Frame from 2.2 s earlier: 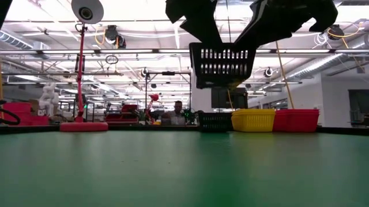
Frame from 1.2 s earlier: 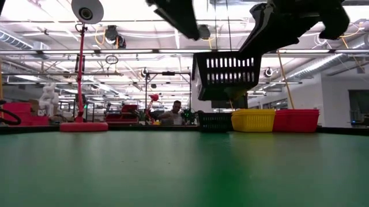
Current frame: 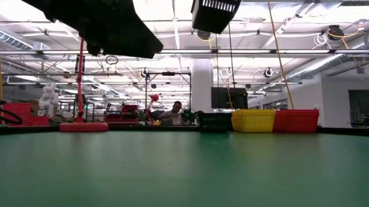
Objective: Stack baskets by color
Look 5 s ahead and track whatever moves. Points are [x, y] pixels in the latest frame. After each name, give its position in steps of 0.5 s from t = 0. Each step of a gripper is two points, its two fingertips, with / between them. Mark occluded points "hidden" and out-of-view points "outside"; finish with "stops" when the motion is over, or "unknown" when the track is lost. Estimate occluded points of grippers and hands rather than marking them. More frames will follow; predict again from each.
black slotted basket: [215, 11] [208, 34] [203, 63] [201, 81] [208, 93] [210, 99] [211, 102] [212, 105] [213, 108] [214, 111] [214, 112]
robot's right gripper: outside [221, 8]/[221, 8] [212, 48]/[212, 48] [207, 68]/[207, 68] [214, 82]/[214, 82] [218, 89]/[218, 89] [219, 92]/[219, 91] [222, 97]/[222, 96] [222, 97]/[221, 96] [222, 98]/[222, 96] [219, 83]/[220, 82]

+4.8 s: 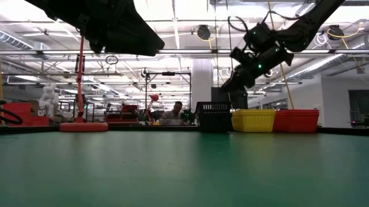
black slotted basket: [214, 112] [214, 112] [215, 117] [215, 121] stops
robot's left gripper: [157, 52]/[164, 46] [162, 48]/[169, 40] [162, 48]/[169, 41] [161, 27]/[166, 18] outside outside [99, 8]/[99, 8] [96, 31]/[96, 31] [95, 31]/[95, 31] [95, 37]/[95, 37] [93, 40]/[93, 39]
robot's right gripper: [221, 95]/[221, 92] [218, 88]/[218, 88] [219, 102]/[219, 102] [214, 69]/[214, 69] [253, 25]/[253, 25] [294, 21]/[294, 21] [304, 30]/[304, 30] [310, 32]/[310, 32] [316, 31]/[316, 31] [317, 32]/[317, 32] [310, 38]/[310, 38]

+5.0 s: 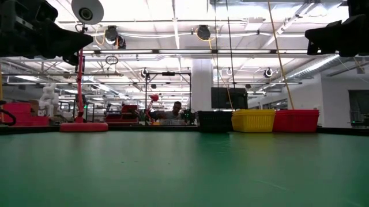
robot's left gripper: [93, 40]/[93, 39] [93, 40]/[93, 40] [94, 41]/[94, 40] [94, 41]/[94, 40] [94, 41]/[94, 41] [93, 48]/[93, 48] [85, 37]/[85, 37] [86, 50]/[85, 49] stops
robot's right gripper: [310, 38]/[310, 38] [297, 50]/[297, 50] [292, 56]/[292, 56] [290, 58]/[290, 58] [292, 59]/[292, 59] stops

